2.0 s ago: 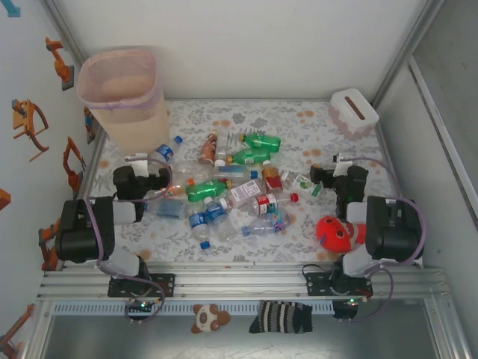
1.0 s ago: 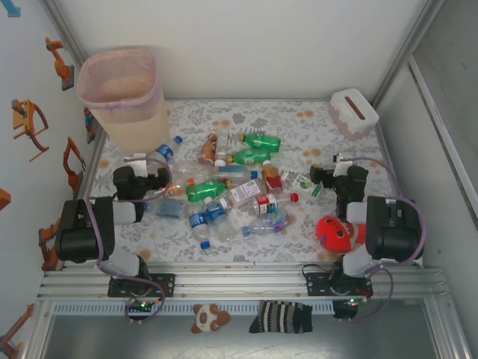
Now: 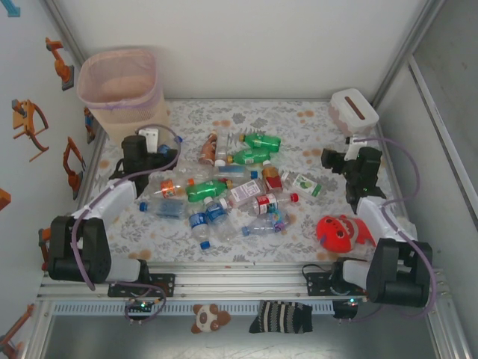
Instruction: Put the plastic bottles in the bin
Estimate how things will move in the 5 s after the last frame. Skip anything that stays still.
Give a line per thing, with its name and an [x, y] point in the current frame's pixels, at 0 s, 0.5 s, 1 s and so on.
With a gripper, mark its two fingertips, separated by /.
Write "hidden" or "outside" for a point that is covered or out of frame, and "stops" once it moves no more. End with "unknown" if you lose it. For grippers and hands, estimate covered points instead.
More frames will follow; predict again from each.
Pepsi bottle with blue cap: [165, 153] hidden [165, 153] hidden hidden hidden hidden hidden hidden [150, 98] [130, 69]
robot's left gripper: [146, 149]/[172, 153] [166, 142]/[188, 152] [176, 132]/[190, 143] [181, 133]/[189, 142] [179, 136]/[187, 144] [178, 137]/[185, 146] [177, 140]/[182, 146] [178, 133]/[183, 138] [181, 107]/[188, 112] [160, 65]/[169, 69] [112, 23]/[123, 25]

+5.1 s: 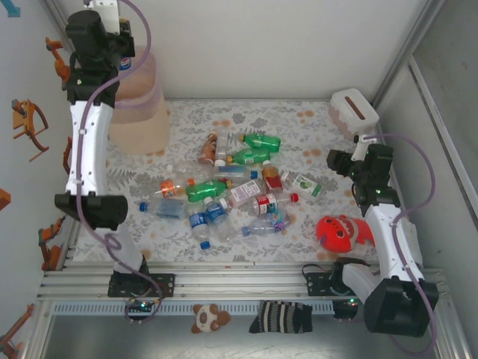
pink-lined beige bin: [125, 101] [124, 103] [123, 112] [120, 122] [117, 132] stops
Pepsi bottle with blue cap: [125, 62] [129, 85] hidden hidden hidden hidden hidden hidden hidden hidden hidden
robot's left gripper: [111, 21]/[122, 22] [124, 65]/[132, 65] [124, 100]/[131, 100] [118, 128]/[126, 128] [110, 121]/[127, 120] [103, 100]/[123, 99] [95, 139]/[121, 131] [109, 181]/[128, 166] [130, 214]/[142, 197] [134, 215]/[138, 199] [138, 210]/[140, 196]
robot's right gripper: [333, 152]/[349, 155] [333, 153]/[349, 156] [331, 154]/[348, 157] [330, 153]/[347, 155] [330, 152]/[347, 155] [331, 152]/[348, 154] [331, 149]/[347, 152] [329, 147]/[345, 150] [329, 143]/[345, 146] [331, 142]/[347, 145] [334, 143]/[351, 146]

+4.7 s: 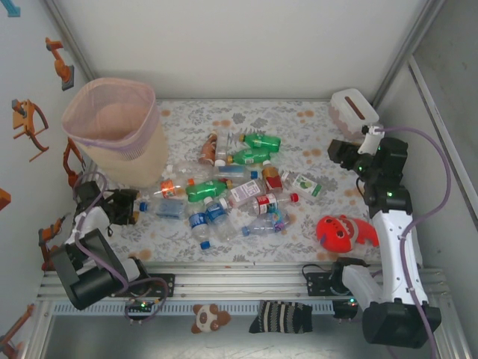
clear bottle with pale blue label: [165, 208] [165, 208] [165, 208] [165, 208] [165, 208] [163, 204] [156, 194] [144, 172] [127, 136] [116, 114] hidden
robot's left gripper: [136, 212]/[138, 197] [139, 209]/[141, 196] [139, 210]/[141, 196] [140, 214]/[141, 199] [144, 212]/[145, 200] [144, 209]/[145, 202] [130, 193]/[132, 185] [116, 159]/[121, 155] [91, 118]/[99, 115] [83, 81]/[93, 80] [113, 106]/[122, 107]
robot's right gripper: [333, 142]/[349, 145] [335, 143]/[352, 146] [335, 143]/[352, 146] [335, 144]/[352, 147] [335, 144]/[353, 147] [336, 143]/[353, 147] [337, 143]/[355, 146] [341, 138]/[359, 141] stops

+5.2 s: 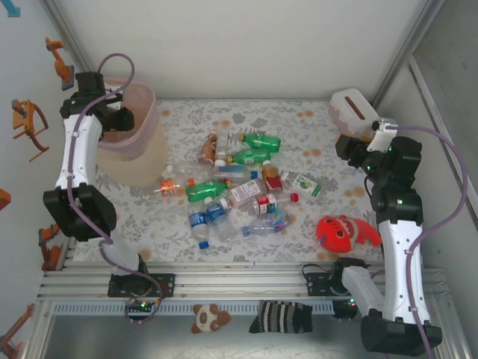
robot's left gripper: [121, 122]/[129, 123] [136, 147]/[143, 146] [132, 138]/[146, 136] [127, 130]/[145, 127] [115, 110]/[135, 106] [126, 122]/[147, 120] [145, 163]/[166, 164] [165, 184]/[181, 194] [167, 184]/[178, 198] [166, 181]/[177, 196] [168, 187]/[178, 200]
robot's right gripper: [342, 135]/[361, 138] [343, 134]/[362, 136] [343, 137]/[362, 140] [342, 138]/[361, 140] [339, 139]/[357, 141] [337, 139]/[355, 141] [335, 140]/[352, 142] [333, 141]/[350, 143] [333, 141]/[350, 143] [333, 141]/[350, 143] [331, 144]/[348, 147]

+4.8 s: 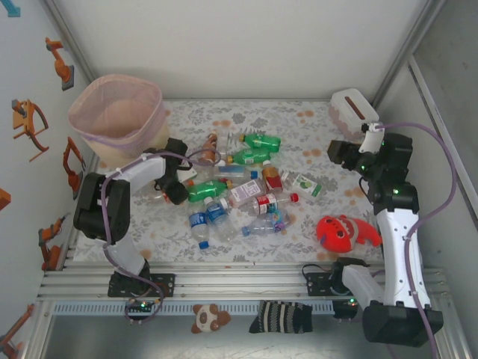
orange-label bottle: [170, 191] [170, 186] [170, 180] [159, 160] [140, 129] [125, 105] hidden hidden hidden hidden hidden
robot's left gripper: [167, 185]/[178, 199] [169, 189]/[177, 199] [167, 184]/[176, 194] [167, 148]/[178, 158] [146, 101]/[163, 110] [117, 87]/[133, 92] [106, 111]/[120, 114] [111, 141]/[124, 143] [112, 152]/[130, 154] [111, 145]/[133, 145] [107, 125]/[129, 123]

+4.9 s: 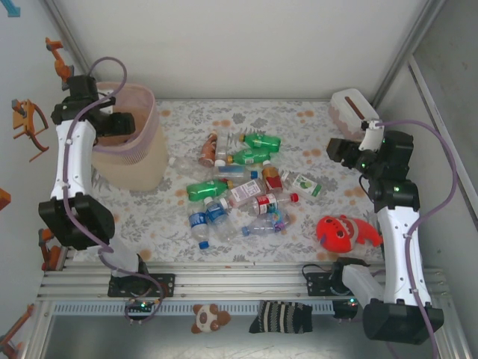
blue-label water bottle with blue cap: [198, 224] [198, 224] [198, 224] [198, 224] [198, 224] [198, 224] [198, 224] [198, 223] [199, 223] [193, 216] [178, 179]
robot's left gripper: [107, 128]/[129, 127] [110, 115]/[133, 112] [154, 129]/[175, 131] [180, 171]/[200, 173] [188, 214]/[207, 214] [195, 237]/[213, 234] [196, 246]/[210, 243] [203, 247]/[213, 246] [203, 247]/[211, 246] [196, 237]/[204, 237] [183, 204]/[192, 204]
robot's right gripper: [330, 141]/[347, 144] [326, 144]/[342, 146] [325, 144]/[341, 147] [324, 144]/[340, 147] [321, 145]/[336, 148] stops

